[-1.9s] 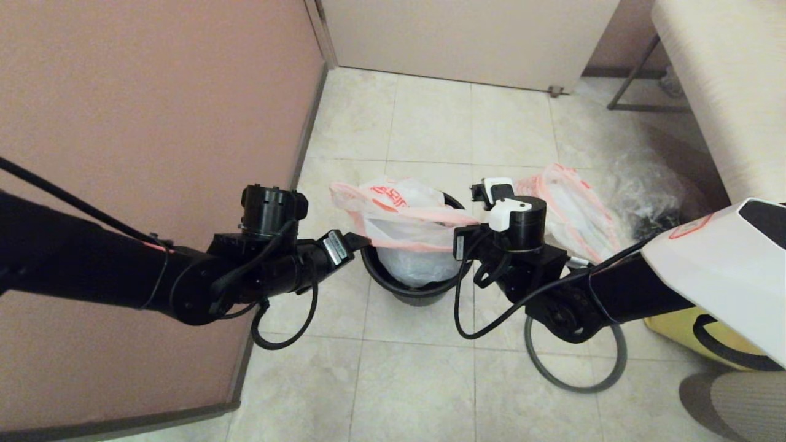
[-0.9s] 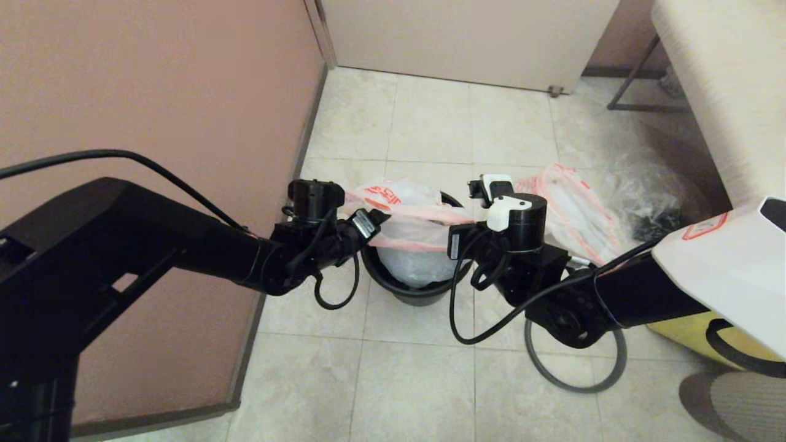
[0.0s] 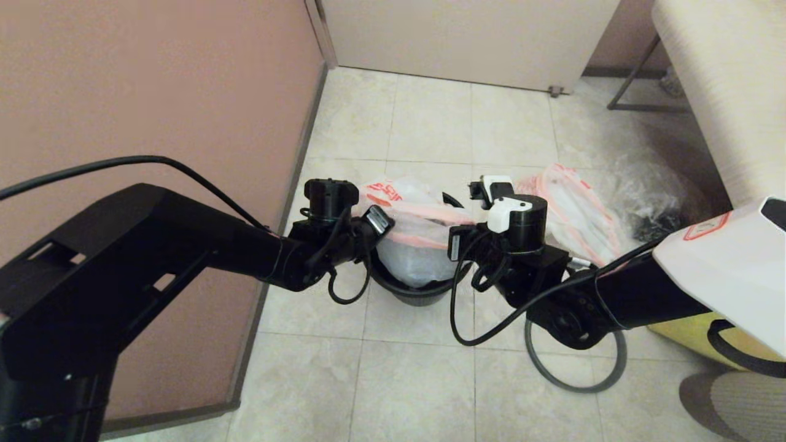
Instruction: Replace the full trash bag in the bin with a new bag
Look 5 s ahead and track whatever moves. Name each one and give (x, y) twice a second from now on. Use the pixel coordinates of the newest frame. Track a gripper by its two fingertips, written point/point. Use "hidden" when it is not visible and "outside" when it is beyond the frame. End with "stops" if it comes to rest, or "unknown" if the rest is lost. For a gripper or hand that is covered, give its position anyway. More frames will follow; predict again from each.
white trash bag with pink drawstring: (411, 227) (410, 241) (407, 258) (404, 264) (404, 263) (403, 261) (404, 262) (404, 265) (405, 267) stops
robot's left gripper: (386, 231)/(394, 223) (375, 248)/(376, 247) (373, 283)/(373, 283) (374, 305)/(375, 305) (375, 304)/(376, 304) (375, 295)/(376, 294) (358, 303)/(384, 296) (341, 304)/(380, 292) (346, 290)/(389, 276) (359, 261)/(402, 246) (367, 255)/(410, 240)
robot's right gripper: (466, 221)/(467, 221) (474, 251)/(476, 251) (475, 280)/(476, 280) (467, 282)/(468, 282) (467, 285)/(468, 285) (466, 273)/(467, 273) (452, 283)/(480, 278) (448, 300)/(489, 291) (442, 307)/(488, 295) (450, 300)/(496, 288) (447, 301)/(493, 287)

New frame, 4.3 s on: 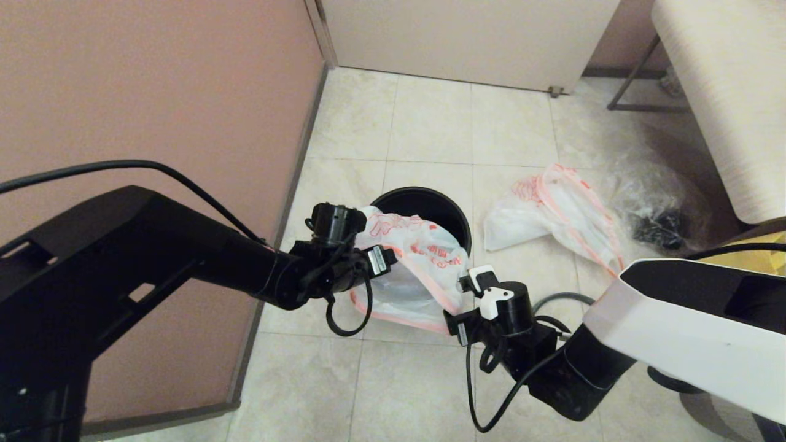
white trash bag with pink drawstring: (405, 268) (409, 269) (412, 270) (415, 271) (416, 265) (415, 262) (417, 260) (421, 259) (424, 257) stops
black round trash bin: (419, 246) (420, 245) (422, 244) (424, 243) (424, 243) (424, 243) (429, 245) (438, 247) stops
robot's left gripper: (355, 271)/(399, 257) (365, 251)/(408, 236) (369, 267)/(413, 252) (368, 282)/(415, 267) (370, 277)/(415, 261) (362, 296)/(409, 280) (364, 292)/(408, 274) (377, 268)/(418, 251) (396, 265)/(404, 262) (393, 260)/(398, 257) (388, 257)/(393, 255)
robot's right gripper: (446, 309)/(492, 296) (449, 297)/(496, 285) (442, 302)/(490, 288) (442, 322)/(492, 303) (436, 307)/(484, 289) (438, 301)/(486, 285) (437, 297)/(484, 282) (436, 293)/(484, 278) (436, 293)/(484, 277) (433, 302)/(481, 285) (426, 324)/(479, 300)

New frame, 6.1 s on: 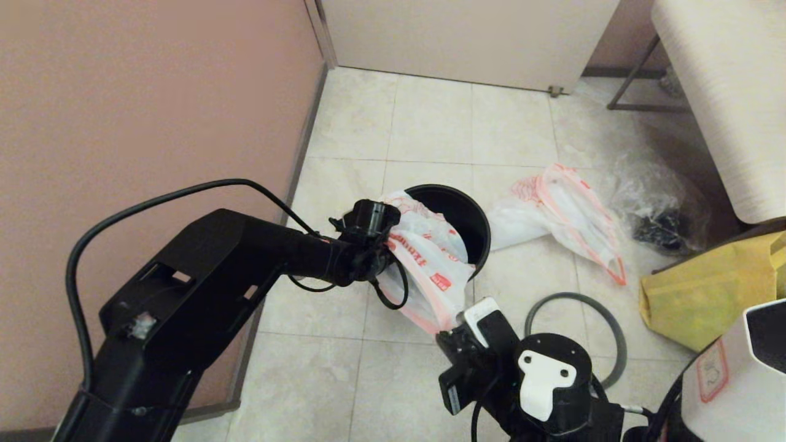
white trash bag with pink drawstring: (422, 258) (424, 254) (425, 249) (422, 248) (422, 248) (421, 255) (420, 262) (422, 267) (425, 270) (429, 271) (431, 274)
black round trash bin: (434, 247) (434, 246) (435, 246) (432, 248) (431, 246) (430, 252) (428, 258) (428, 262) (428, 264) (430, 267) (433, 270)
robot's left gripper: (385, 254)/(390, 252) (385, 250)/(389, 247) (386, 250)/(391, 248) (382, 255)/(387, 252) (383, 253)/(388, 250) (383, 259)/(388, 256) (377, 272)/(382, 269) (378, 284)/(383, 281) (381, 289)/(386, 287) (385, 294)/(390, 292) (388, 296)/(393, 294)
robot's right gripper: (437, 337)/(445, 332) (429, 320)/(430, 320) (457, 293)/(458, 293) (478, 282)/(478, 282) (470, 299)/(471, 299) (476, 281)/(476, 281) (489, 279)/(490, 279) (488, 271)/(489, 271) (493, 257)/(494, 257) (488, 239)/(489, 239) (483, 229)/(484, 229)

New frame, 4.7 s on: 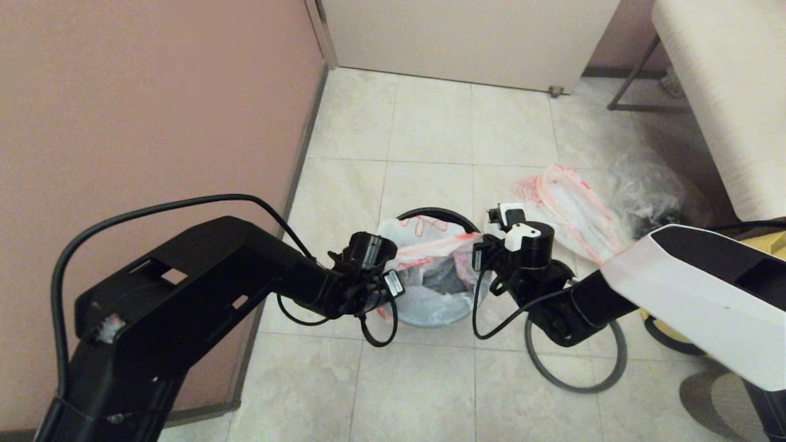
white trash bag with pink drawstring: (430, 271) (432, 276) (430, 277) (427, 278) (426, 279) (430, 281) (435, 284) (441, 287) (442, 292) (444, 296) (450, 301)
black round trash bin: (431, 268) (435, 271) (436, 272) (437, 273) (436, 273) (437, 276) (440, 282) (443, 289) (443, 293) (445, 297) (451, 305)
robot's left gripper: (386, 295)/(391, 292) (388, 296)/(393, 294) (390, 295)/(395, 293) (391, 295)/(396, 292) (390, 294)/(395, 292) (391, 296)/(396, 294) (392, 301)/(397, 299) (389, 312)/(395, 310) (387, 314)/(392, 311) (392, 321)/(398, 319) (396, 326)/(401, 324)
robot's right gripper: (487, 234)/(488, 234) (484, 231)/(485, 231) (481, 265)/(482, 265) (470, 290)/(471, 290) (458, 279)/(459, 279) (467, 245)/(468, 245) (477, 224)/(478, 224) (488, 223)/(489, 223) (489, 237)/(490, 237) (480, 243)/(481, 243) (472, 236)/(472, 236)

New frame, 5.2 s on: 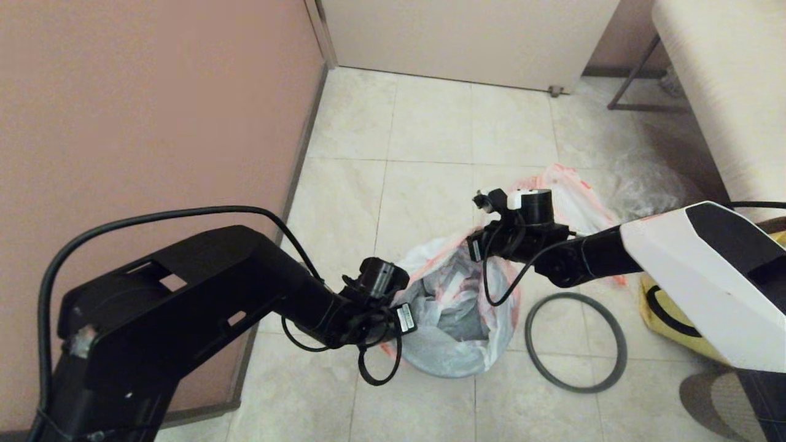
white trash bag with pink drawstring: (453, 303) (457, 307) (463, 310) (461, 307) (449, 298) (435, 284) (425, 273) stops
black round trash bin: (453, 308) (458, 310) (464, 315) (461, 311) (450, 302) (436, 288) (426, 278) stops
robot's left gripper: (399, 328)/(404, 326) (401, 329)/(406, 327) (407, 331)/(413, 330) (406, 327)/(411, 326) (397, 320)/(403, 319) (382, 305)/(387, 303) (374, 297)/(379, 295) stops
robot's right gripper: (466, 231)/(466, 231) (447, 234)/(448, 233) (443, 234)/(443, 233) (444, 235)/(444, 235) (443, 235)/(443, 234) (465, 236)/(466, 236) (488, 254)/(489, 254) (484, 263)/(485, 263) (481, 264)/(482, 264) (483, 250)/(484, 250) (486, 259)/(487, 259)

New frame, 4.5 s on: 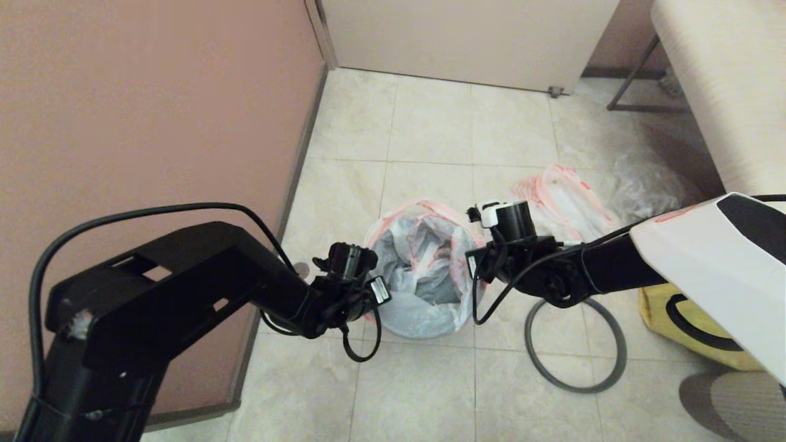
white trash bag with pink drawstring: (424, 270) (424, 271) (424, 271) (420, 276) (425, 285) (430, 294) (429, 295) (429, 295) (429, 295) (429, 295) (422, 293)
black round trash bin: (422, 274) (422, 274) (422, 274) (420, 278) (425, 287) (430, 296) (430, 297) (430, 297) (430, 297) (430, 297) (424, 295)
robot's left gripper: (373, 297)/(378, 295) (373, 297)/(378, 295) (374, 296)/(378, 294) (370, 299)/(375, 297) (367, 310)/(388, 300) (352, 305)/(390, 289) (354, 284)/(385, 271) (368, 275)/(369, 275) (363, 262)/(364, 262) (359, 253)/(360, 253) (357, 257)/(357, 257)
robot's right gripper: (484, 250)/(485, 250) (485, 260)/(486, 260) (490, 264)/(491, 264) (488, 269)/(489, 269) (490, 267)/(491, 267) (492, 283)/(493, 282) (492, 285)/(493, 285) (491, 285)/(492, 284) (468, 305)/(494, 303) (460, 311)/(503, 312) (476, 315)/(483, 315)

